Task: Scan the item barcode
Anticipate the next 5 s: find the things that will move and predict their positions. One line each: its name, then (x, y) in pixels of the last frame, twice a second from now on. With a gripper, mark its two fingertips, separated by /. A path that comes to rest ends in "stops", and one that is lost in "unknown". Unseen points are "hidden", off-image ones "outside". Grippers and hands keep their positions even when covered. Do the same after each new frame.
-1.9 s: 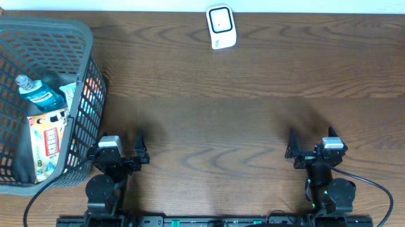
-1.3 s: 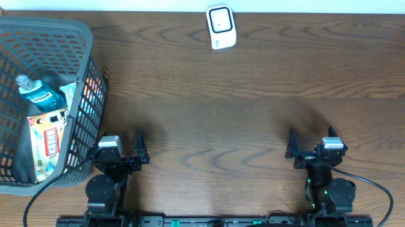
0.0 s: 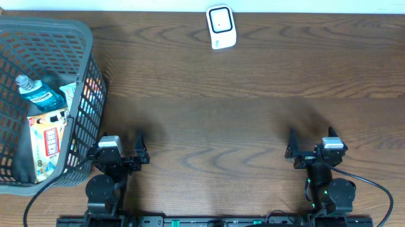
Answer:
robot's left gripper: (107, 133)/(140, 131) (107, 133)/(140, 131) (107, 133)/(140, 131) (117, 131)/(149, 134) (106, 119)/(144, 127) (120, 103)/(156, 117) (69, 78)/(115, 76) (29, 63)/(77, 46) outside/(3, 91) (13, 136)/(36, 108) (29, 142)/(54, 118)

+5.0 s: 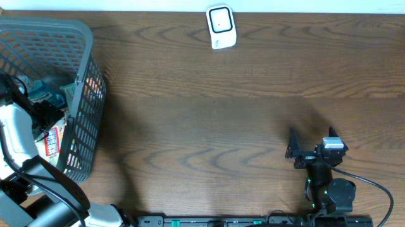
yellow printed packet: (49, 145) (49, 145) (49, 144) (36, 125) (18, 125) (31, 91) (101, 77) (162, 92) (179, 101) (196, 110) (203, 113)
robot's left gripper: (29, 142)/(54, 118) (46, 154)/(70, 131) (56, 142)/(57, 141) (42, 128)/(44, 126) outside (7, 77)/(9, 75) (122, 83)/(124, 83) (176, 100)/(177, 101) (188, 116)/(190, 116) (203, 116)/(214, 120) (194, 97)/(221, 109)

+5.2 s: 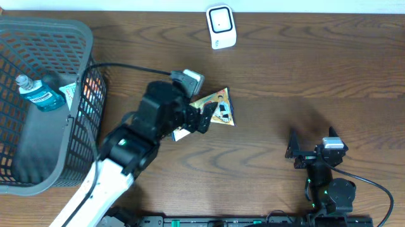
blue mouthwash bottle: (40, 95) (40, 95) (40, 95) (40, 95) (40, 95) (40, 95) (40, 95) (40, 95) (40, 94) (40, 89) (16, 72)
robot's left gripper: (187, 88)/(216, 104) (122, 67)/(163, 77) (42, 53)/(93, 44) outside/(8, 43) outside outside (5, 97)/(24, 67) (22, 101)/(31, 70) (33, 98)/(36, 80) (36, 95)/(38, 86) (7, 82)/(9, 70)

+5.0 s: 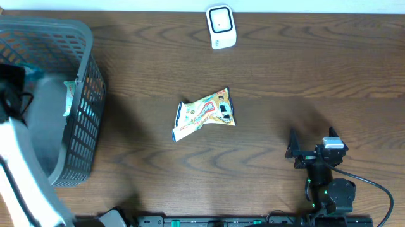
blue mouthwash bottle: (16, 72) (57, 64) (147, 72) (205, 94) (229, 108) (247, 114) (254, 118) (266, 125) stops
robot's left gripper: (7, 82)/(9, 70) (39, 78)/(43, 67) (147, 73)/(155, 66) (202, 93)/(212, 89) (223, 105)/(233, 104) (241, 108)/(251, 109) (237, 109)/(256, 111) (229, 111)/(258, 114) (228, 90)/(262, 95) (174, 67)/(215, 73) (37, 59)/(83, 28)

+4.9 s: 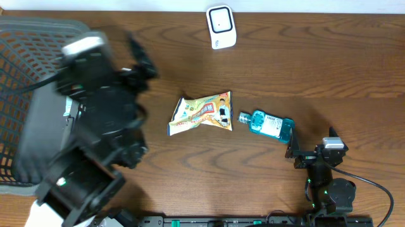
mint green wipes pack: (72, 98) hidden hidden (72, 98) (72, 98) (72, 98) hidden (67, 95) (48, 83) (41, 67) (107, 70)
robot's left gripper: (73, 55)/(123, 35) outside outside outside (29, 110)/(41, 78) (64, 117)/(73, 93) (71, 117)/(77, 97) (75, 107)/(76, 105) (43, 94)/(44, 93) (29, 81)/(29, 80) (91, 73)/(92, 72)

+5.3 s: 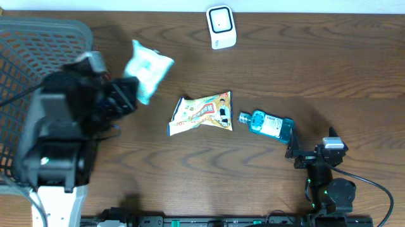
yellow printed packet: (202, 113) (202, 113) (202, 113) (202, 113) (194, 111) (186, 109) stops
blue mouthwash bottle: (268, 125) (268, 125) (268, 125) (268, 125) (264, 128) (260, 132) stops
mint green wipes pack: (147, 71) (192, 88) (234, 104) (265, 117) (255, 116) (244, 116) (240, 116) (239, 117) (238, 117) (240, 114) (242, 111)
robot's left gripper: (138, 82)/(139, 82) (186, 94)/(187, 94) (222, 108)/(223, 108) (248, 114)/(250, 114) (240, 120)/(241, 120) (215, 121)/(236, 116) (226, 98)/(237, 96) (229, 113)/(230, 113) (222, 118)/(223, 118) (223, 122)/(224, 121) (221, 99)/(223, 99)

